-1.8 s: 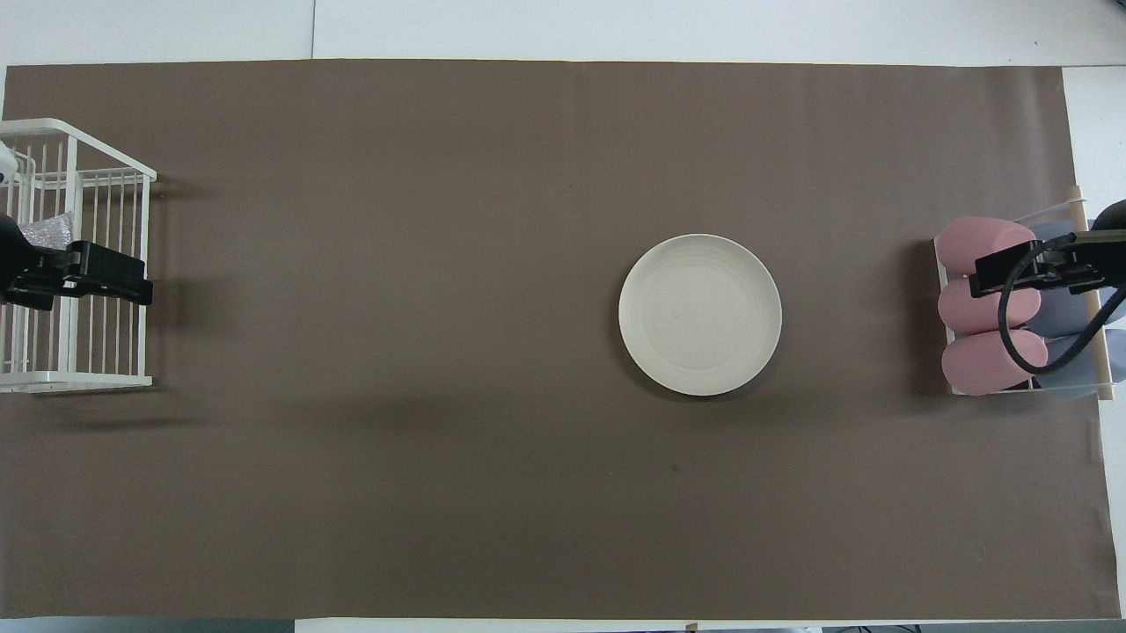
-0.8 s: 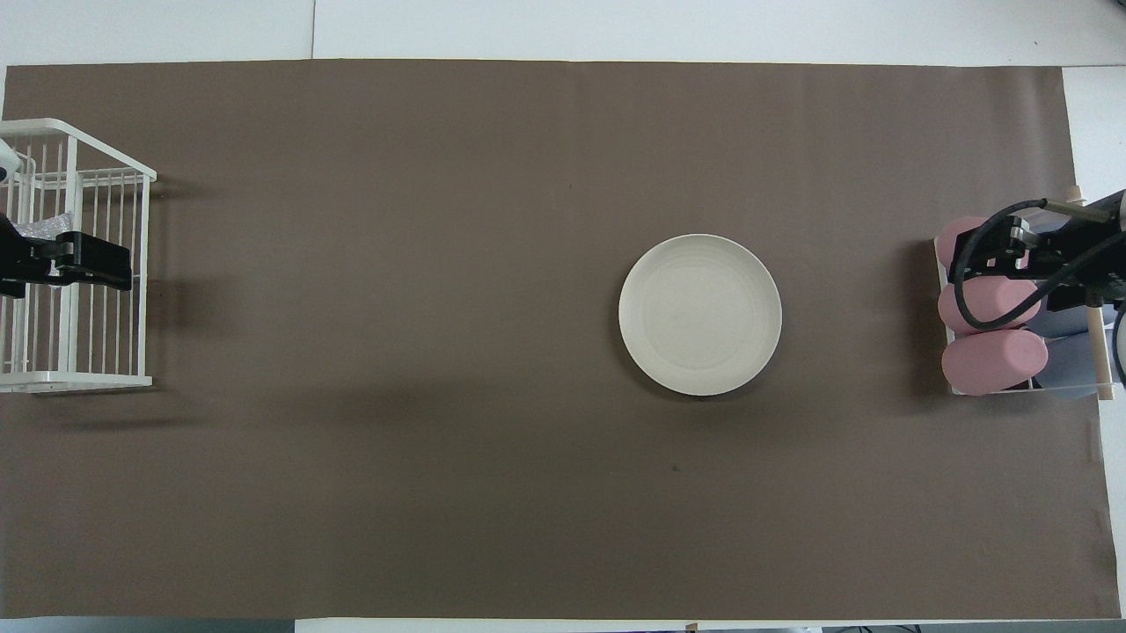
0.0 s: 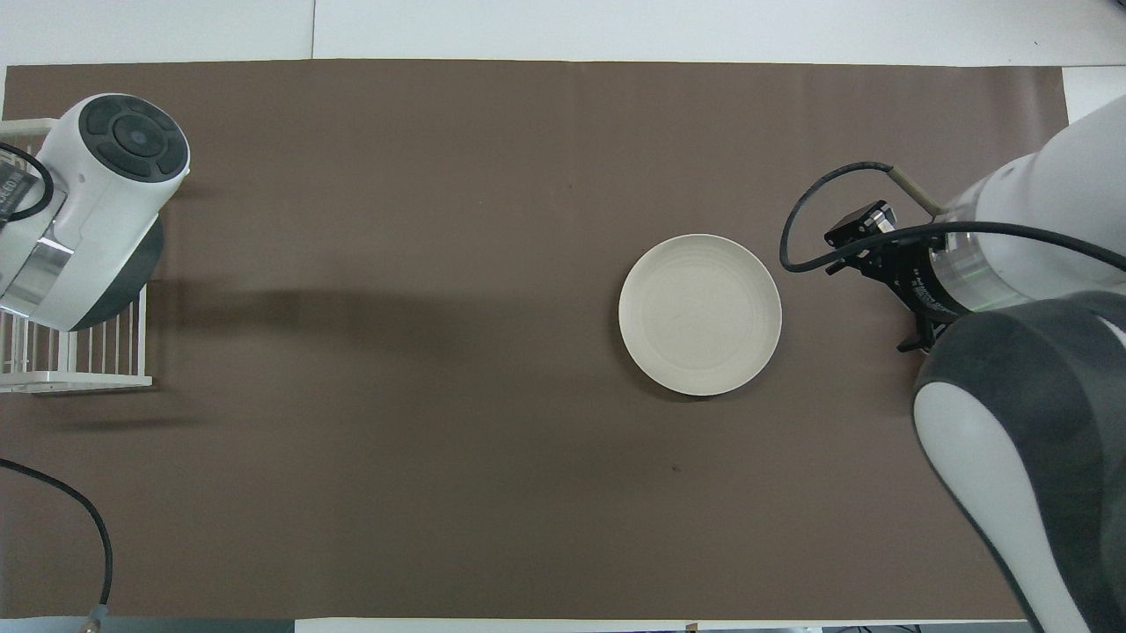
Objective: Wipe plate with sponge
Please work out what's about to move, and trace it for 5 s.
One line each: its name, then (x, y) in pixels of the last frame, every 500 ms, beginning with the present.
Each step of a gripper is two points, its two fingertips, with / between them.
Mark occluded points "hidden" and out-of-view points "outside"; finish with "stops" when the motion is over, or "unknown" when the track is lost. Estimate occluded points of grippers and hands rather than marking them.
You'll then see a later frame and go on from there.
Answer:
silver mesh sponge: hidden hidden hidden hidden hidden (213, 265) (280, 289) (390, 348) (448, 377) (470, 385) (469, 385)
robot's left gripper: (95, 241)/outside (94, 246)/outside (93, 254)/(11, 250) (61, 252)/(42, 252) (50, 240)/(47, 240) (157, 246)/(154, 247) (250, 257)/(248, 259) (359, 344)/(358, 345) (438, 374)/(438, 375) stops
robot's right gripper: (905, 336)/(837, 267) (794, 377)/(749, 293) (655, 397)/(631, 307) (606, 404)/(585, 314) (595, 414)/(572, 324) (584, 437)/(557, 346) (568, 439)/(542, 347) (529, 406)/(506, 316) (520, 435)/(497, 352) (509, 418)/(491, 336) (506, 418)/(489, 337)

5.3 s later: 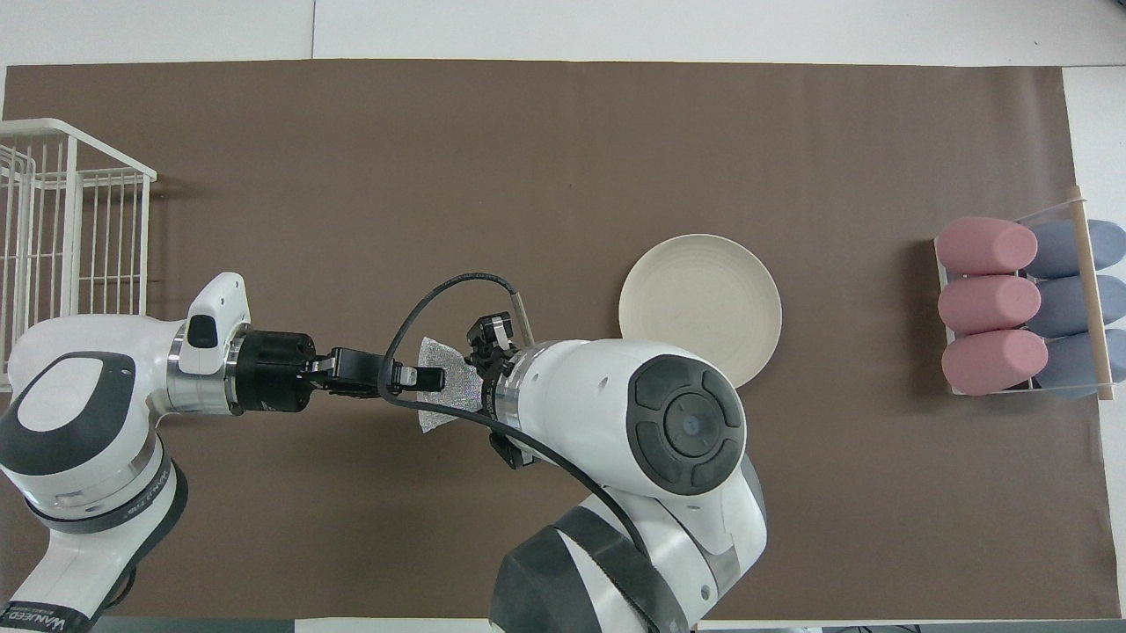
silver mesh sponge: (468, 385) (474, 385) (508, 378) (625, 351) (661, 356) (693, 350) (704, 344) (685, 351) (701, 344) (689, 344) (643, 353)
robot's left gripper: (439, 376)/(439, 377) (439, 378)/(439, 378) (435, 374)/(438, 382) (421, 367)/(423, 381) (375, 383)/(357, 391) (319, 387)/(291, 389) (311, 380)/(279, 384) (311, 367)/(277, 372) (333, 361)/(296, 369) stops
robot's right gripper: (486, 407)/(475, 359) (480, 385)/(477, 373) (521, 369)/(518, 361) (647, 331)/(643, 324) (672, 347)/(668, 341) (704, 336)/(700, 331) (729, 320)/(724, 316) (673, 344)/(669, 339) (736, 315)/(731, 310) (702, 327)/(698, 322) (667, 343)/(663, 338)

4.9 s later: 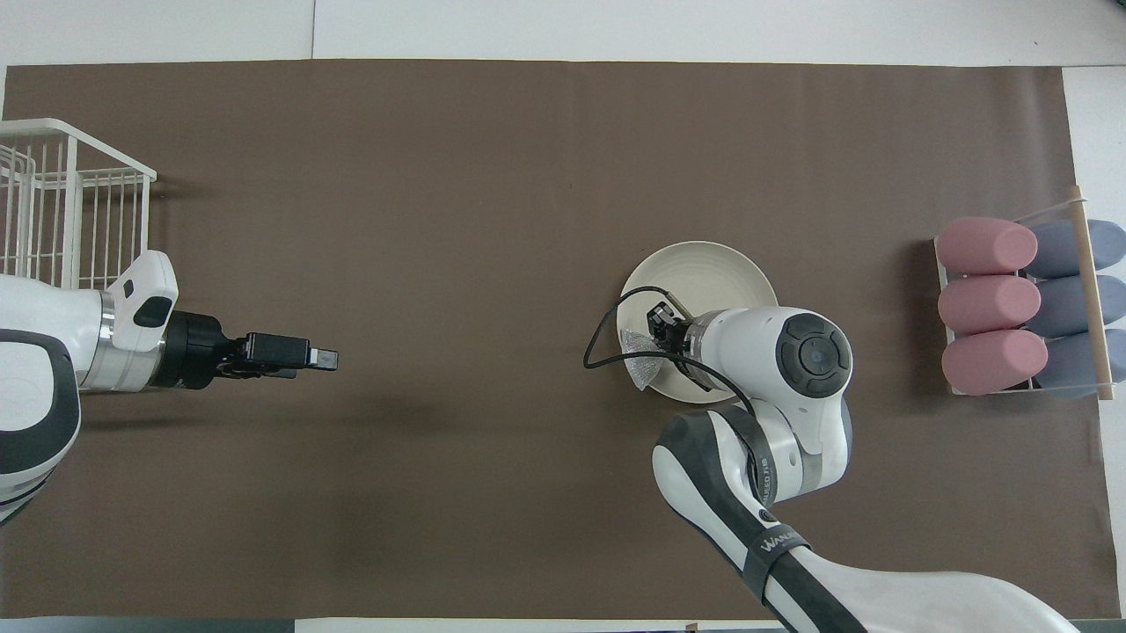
silver mesh sponge: (647, 357) (633, 344) (586, 354) (531, 388) (520, 401) (517, 404) (519, 404) (519, 404) (519, 404) (524, 394) (483, 362)
robot's left gripper: (332, 358)/(294, 367) (331, 356)/(294, 365) (353, 335)/(332, 354) (420, 335)/(411, 357) (442, 362)/(435, 384) (484, 381)/(466, 402) (504, 388)/(483, 406) (507, 399)/(505, 401) (505, 399)/(504, 401) (498, 391)/(497, 393) (463, 358)/(462, 360)
robot's right gripper: (663, 345)/(659, 340) (654, 335)/(650, 329) (606, 340)/(602, 333) (545, 386)/(542, 377) (538, 399)/(535, 390) (540, 400)/(536, 391) (540, 399)/(536, 390) (540, 400)/(537, 391) (559, 411)/(539, 370) (741, 347)/(667, 299) (947, 289)/(861, 277)

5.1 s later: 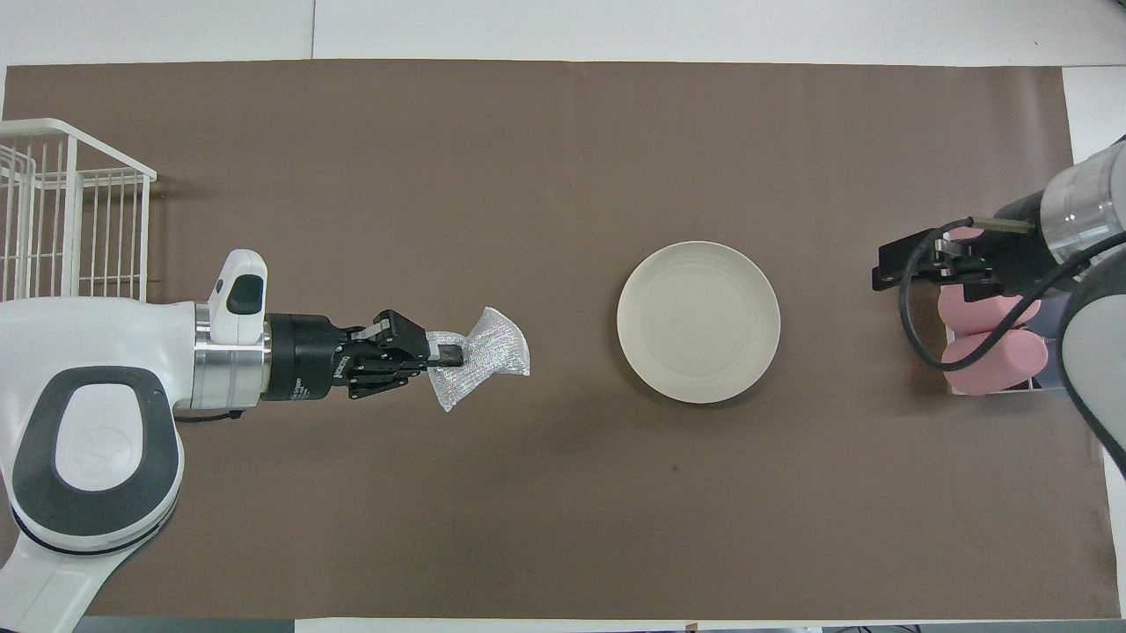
silver mesh sponge: (479, 359) (402, 329) (294, 331) hidden hidden hidden hidden (49, 253) stops
robot's left gripper: (457, 353)/(455, 355) (388, 316)/(385, 318) (282, 321)/(278, 322) (172, 325)/(166, 325) (66, 303)/(59, 303) (37, 249)/(32, 248) (34, 239)/(29, 238) (53, 247)/(48, 246) (64, 246)/(37, 242) (100, 246)/(13, 234) (121, 244)/(29, 240)
robot's right gripper: (962, 288)/(877, 278) (992, 287)/(903, 287) (1021, 289)/(933, 292) (1054, 291)/(966, 295) (1056, 285)/(968, 289) stops

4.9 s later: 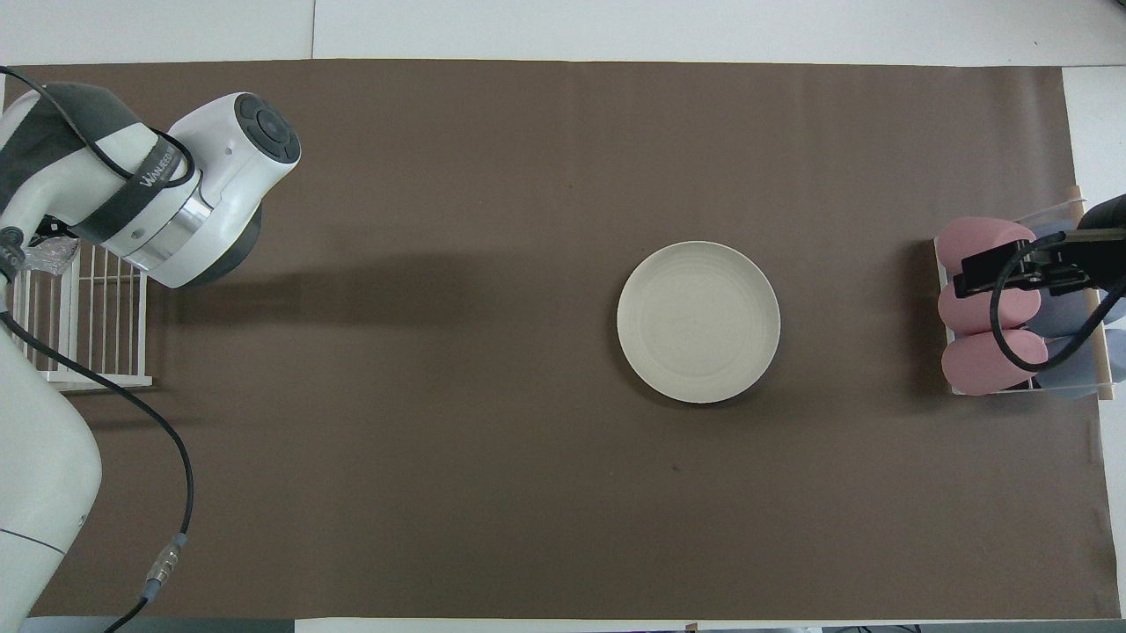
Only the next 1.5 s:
robot's left gripper: (118, 247)/(29, 239) (116, 233)/(10, 250) (88, 262)/outside (154, 280)/(64, 302)

